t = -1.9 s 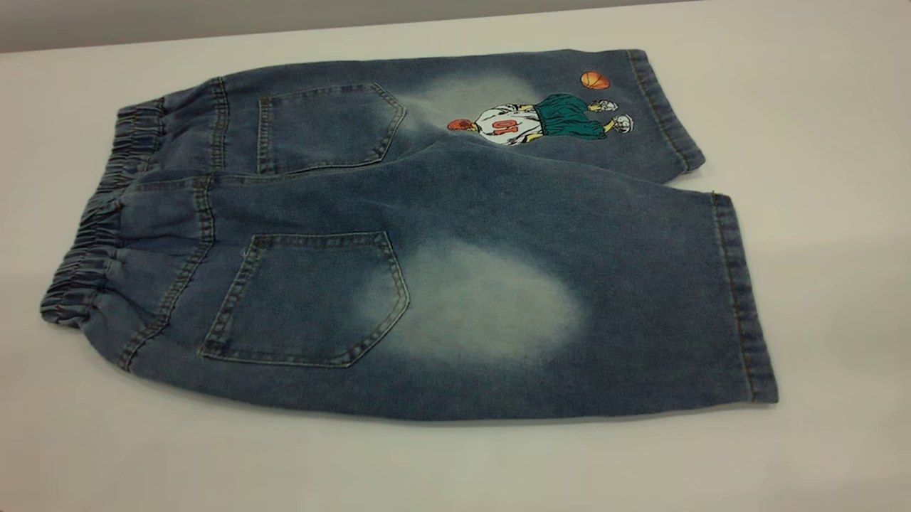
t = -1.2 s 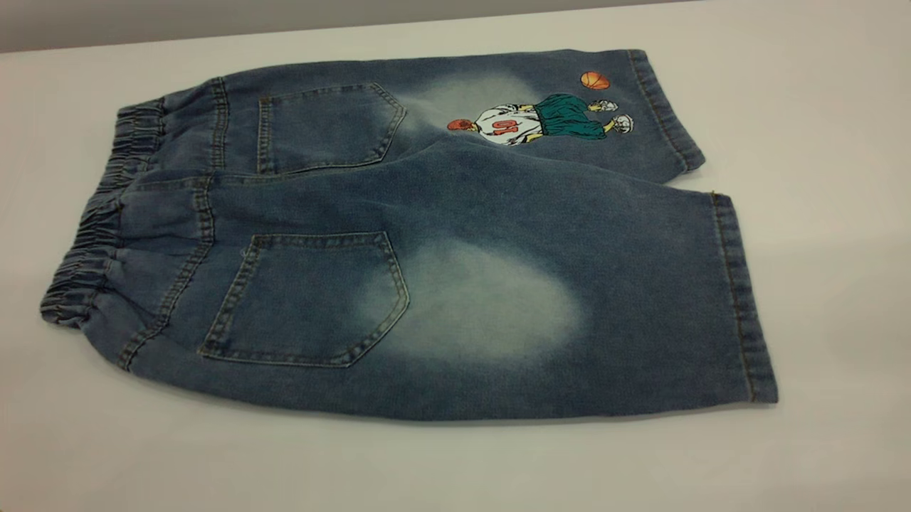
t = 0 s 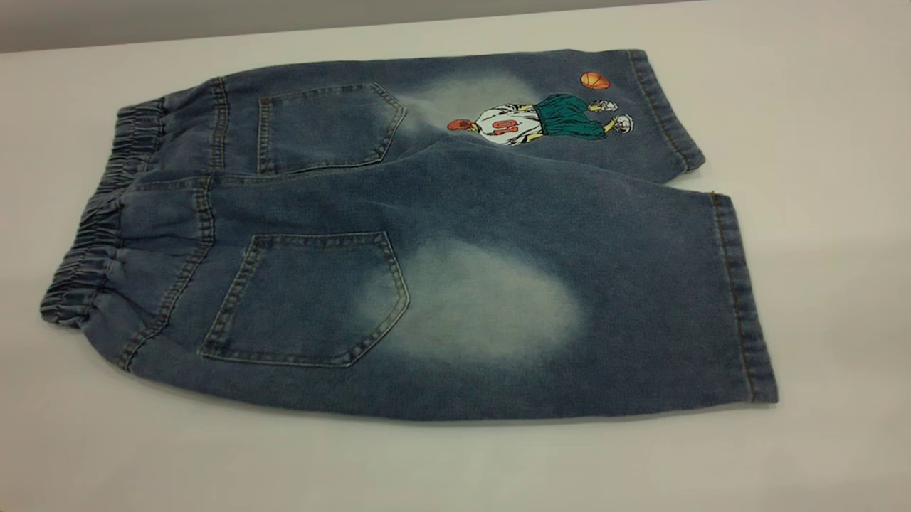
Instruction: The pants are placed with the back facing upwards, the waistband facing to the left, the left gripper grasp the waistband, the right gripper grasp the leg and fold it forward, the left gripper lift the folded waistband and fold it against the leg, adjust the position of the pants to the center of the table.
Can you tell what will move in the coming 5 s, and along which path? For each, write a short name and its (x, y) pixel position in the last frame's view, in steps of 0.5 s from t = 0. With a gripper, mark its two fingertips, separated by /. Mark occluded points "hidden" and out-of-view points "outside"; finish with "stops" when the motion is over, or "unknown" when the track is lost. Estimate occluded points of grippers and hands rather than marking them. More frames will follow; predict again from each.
right gripper: outside outside outside outside outside (724, 268)/(776, 327) (715, 345)/(769, 400) (703, 385)/(757, 436) (699, 338)/(749, 385) (700, 293)/(749, 338) (694, 287)/(735, 341)

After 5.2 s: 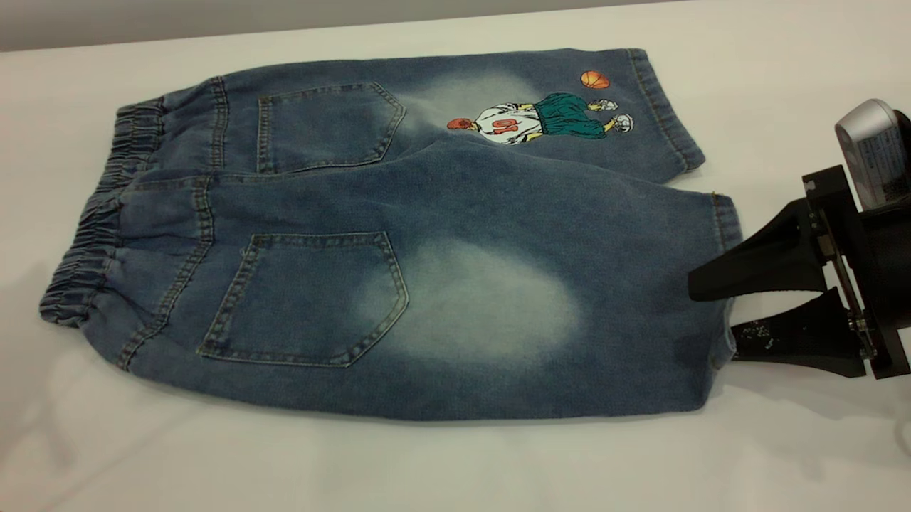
blue denim pants: (407, 238) (408, 239) (407, 238) (409, 236) (410, 230) (408, 230) (408, 230) (408, 230) (408, 229) (407, 227) (406, 216)
left gripper: outside outside outside outside outside outside outside (98, 286)/(31, 307) (98, 288)/(49, 306) (97, 291)/(68, 304) (98, 273)/(84, 283)
right gripper: (690, 286)/(727, 343) (698, 327)/(741, 365) (702, 361)/(713, 378) (711, 334)/(724, 351) (714, 319)/(726, 336) (697, 327)/(710, 343) (697, 327)/(710, 343) (697, 327)/(710, 343) (696, 327)/(709, 343) (695, 326)/(708, 343) (691, 299)/(703, 316)

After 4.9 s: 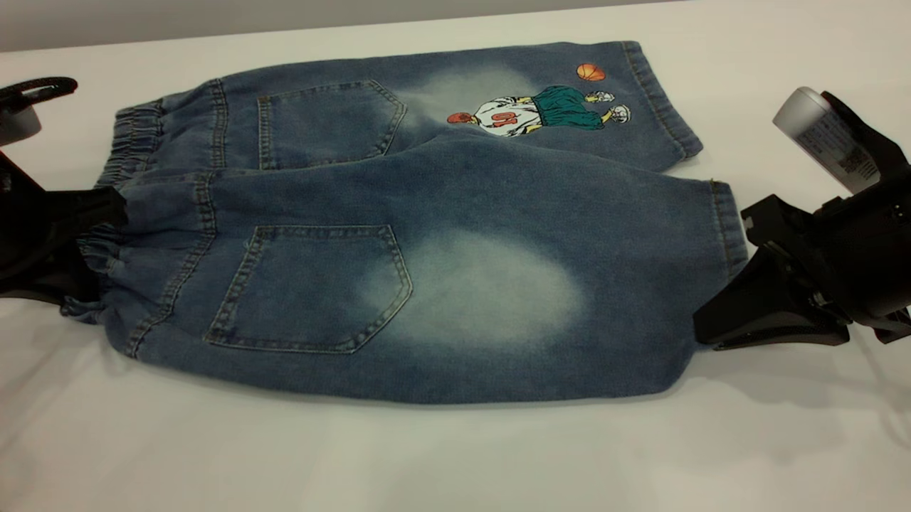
blue denim pants: (407, 226) (402, 185) (396, 144) (387, 110) (390, 88) (396, 80) (404, 82) (408, 88) (405, 95) stops
left gripper: (97, 293)/(83, 303) (101, 209)/(88, 218) (106, 125)/(93, 133) (114, 51)/(100, 61) (125, 14)/(112, 24) outside outside (194, 30)/(177, 37) outside (137, 48)/(66, 50) (177, 91)/(113, 93)
right gripper: (695, 326)/(707, 343) (679, 216)/(691, 232) (663, 106)/(674, 121) (653, 7)/(665, 20) outside outside (625, 1)/(634, 8) (616, 1)/(629, 10) outside outside outside

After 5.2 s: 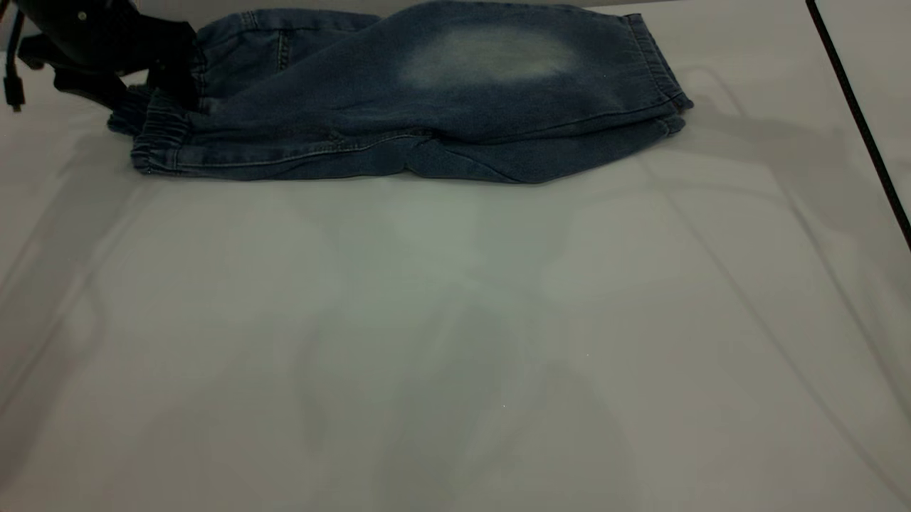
blue denim pants: (406, 97) (407, 97) (406, 97) (405, 94) (404, 92) (413, 91) (433, 89) (453, 88) (473, 89) (486, 91) (496, 91)
left gripper: (192, 107)/(131, 108) (190, 114)/(153, 117) (191, 95)/(172, 98) (201, 63)/(184, 66) (211, 30)/(196, 33) outside outside outside outside outside outside
right gripper: outside outside outside outside (488, 137)/(539, 107) (506, 124)/(559, 97) (541, 101)/(595, 79) (575, 78)/(632, 61) (586, 92)/(643, 77) (580, 84)/(639, 73) (579, 61)/(638, 48)

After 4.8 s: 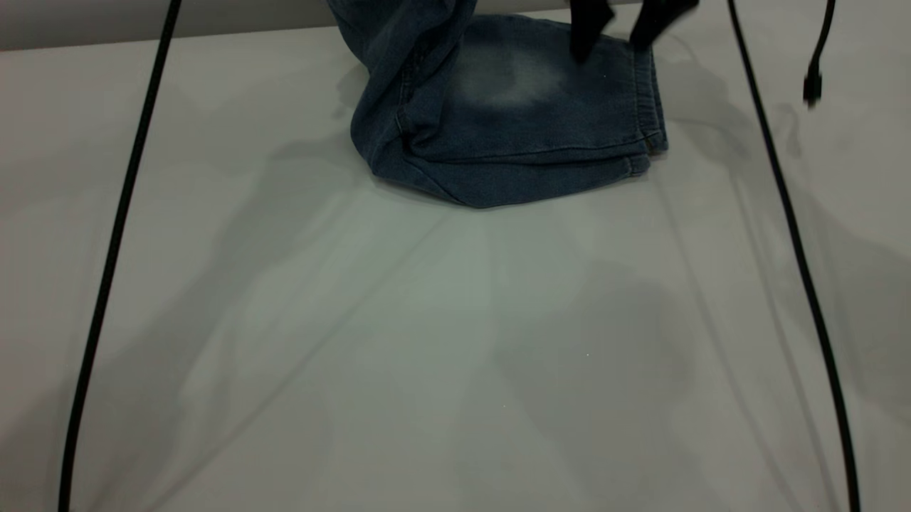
blue denim pants: (490, 91) (509, 91) (528, 91) (537, 92) (547, 94) stops
left gripper: outside outside outside outside outside outside (468, 81)/(420, 63) (481, 125)/(438, 97) outside outside (566, 22)/(549, 16)

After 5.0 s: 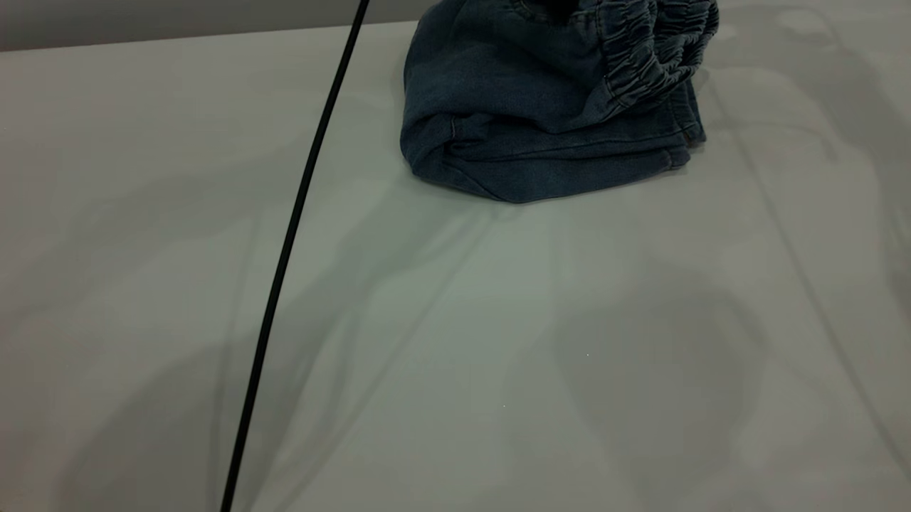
blue denim pants: (552, 91) (552, 90) (551, 92) (500, 157) (483, 178) (475, 189) stops
left gripper: (567, 17)/(549, 11) (564, 77)/(547, 70) (558, 119)/(541, 111) (500, 200)/(485, 191) (521, 121)/(483, 100) (534, 129)/(493, 107) (545, 134)/(506, 114) (557, 80)/(510, 55) outside outside outside

